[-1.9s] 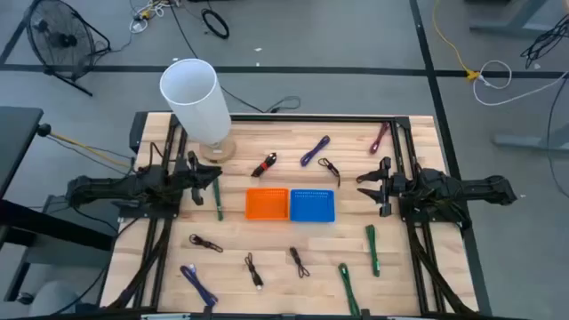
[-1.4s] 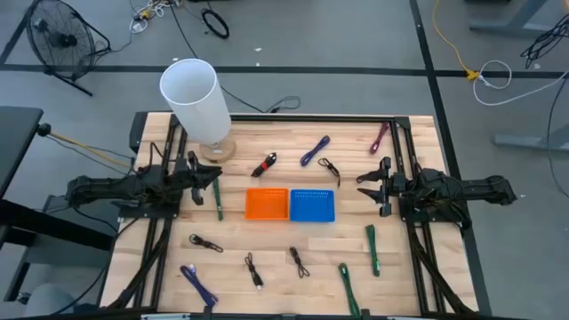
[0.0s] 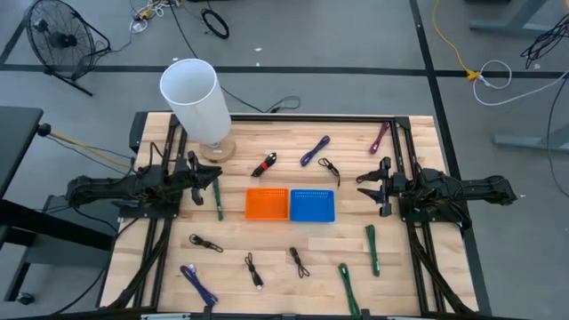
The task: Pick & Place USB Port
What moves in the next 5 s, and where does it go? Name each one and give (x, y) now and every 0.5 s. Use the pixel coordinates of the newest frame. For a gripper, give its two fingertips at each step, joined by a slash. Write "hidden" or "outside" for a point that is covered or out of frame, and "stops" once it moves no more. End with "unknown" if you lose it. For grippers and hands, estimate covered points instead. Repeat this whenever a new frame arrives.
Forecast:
robot's left gripper: (222, 169)/(222, 172) (222, 168)/(222, 171) (225, 176)/(225, 179) (226, 181)/(226, 184) (226, 181)/(226, 184) (225, 178)/(225, 181) (221, 163)/(222, 165) stops
robot's right gripper: (357, 189)/(357, 178) (357, 189)/(357, 178) (357, 189)/(357, 178) (357, 189)/(357, 178) (357, 185)/(358, 174) (374, 150)/(378, 143) (391, 127)/(401, 125) (380, 140)/(389, 140) (371, 147)/(384, 146) (368, 145)/(382, 145) (370, 149)/(380, 149)

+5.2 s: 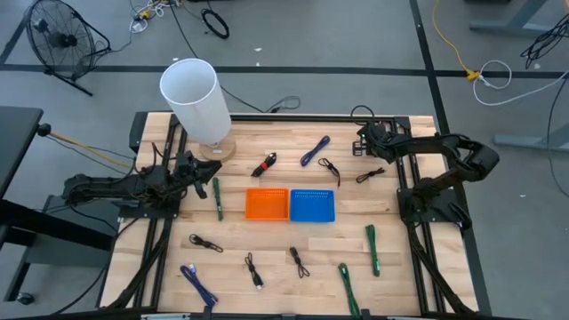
maroon coiled cable: hidden hidden (340, 133) (313, 156) (285, 170) (271, 172) (271, 173) (266, 176) (258, 178) (258, 194) (262, 197)
robot's left gripper: (221, 163)/(222, 165) (221, 162)/(222, 165) (221, 164)/(222, 167) (219, 170)/(219, 173) (229, 165)/(227, 176) (265, 171)/(264, 185) (283, 170)/(283, 181) (280, 173)/(280, 175) (263, 178)/(263, 180) (263, 195)/(263, 196) (263, 201)/(263, 202)
robot's right gripper: (374, 149)/(376, 149) (369, 151)/(369, 151) (342, 142)/(343, 141) (321, 171)/(321, 170) (291, 184)/(291, 183) stops

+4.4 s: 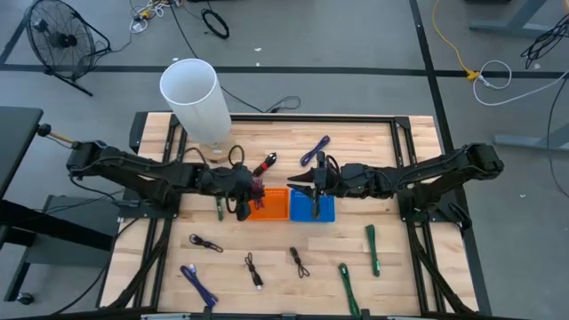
maroon coiled cable: (257, 193) (261, 197) (265, 200) (269, 203) stops
black cable with red strap: (264, 165) (264, 165) (264, 165) (264, 165) (264, 165) (264, 165) (264, 165) (264, 165) (268, 165) (279, 155) (277, 152)
robot's left gripper: (264, 193)/(264, 195) (263, 199)/(263, 201) (262, 201)/(263, 204) (265, 194)/(267, 202) (258, 162)/(262, 168) (255, 157)/(261, 165) (258, 164)/(263, 171) (259, 166)/(264, 173) (263, 169)/(264, 171) (281, 160)/(282, 162) (268, 156)/(269, 160)

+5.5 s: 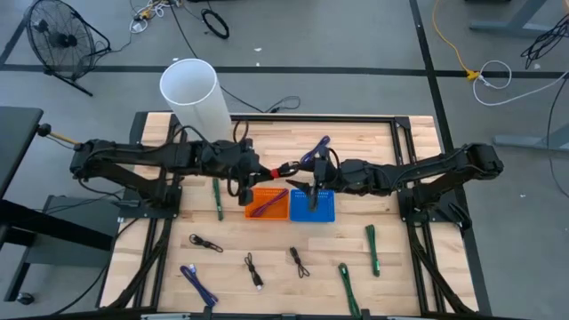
black cable with red strap: (279, 172) (282, 177) (284, 176) (305, 196) (310, 209) (307, 208) (310, 209) stops
robot's right gripper: (286, 180)/(289, 167) (285, 181)/(288, 165) (287, 173)/(288, 170) (307, 192)/(308, 189) (311, 206)/(312, 203) (305, 206)/(305, 204) (302, 208)/(306, 198) (307, 184)/(314, 174) (324, 168)/(334, 160) (325, 170)/(335, 161) (329, 170)/(336, 163)

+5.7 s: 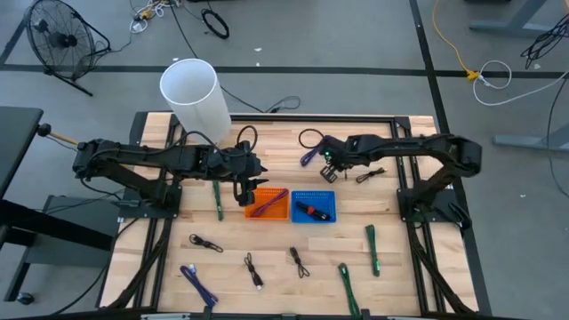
thin black coiled cable: (333, 168) (321, 185) (309, 202) (304, 202) (303, 201) stops
robot's right gripper: (335, 163)/(335, 162) (323, 193)/(323, 192) (311, 207)/(311, 206) (310, 205)/(311, 204) (309, 206)/(312, 200) (309, 206)/(311, 200) (343, 183)/(346, 178) (367, 178)/(374, 170) (362, 182)/(371, 169) (361, 183)/(364, 178) (359, 174)/(359, 174)

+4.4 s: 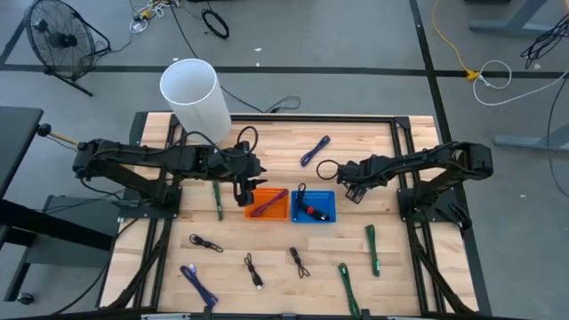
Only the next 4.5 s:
robot's right gripper: (360, 184)/(366, 175) (361, 176)/(362, 176) (345, 180)/(345, 179) (319, 209)/(319, 209) (314, 216)/(314, 216) (314, 214)/(314, 214) (311, 208)/(314, 202) (345, 241)/(348, 236) (359, 251)/(366, 245) (364, 256)/(374, 250)

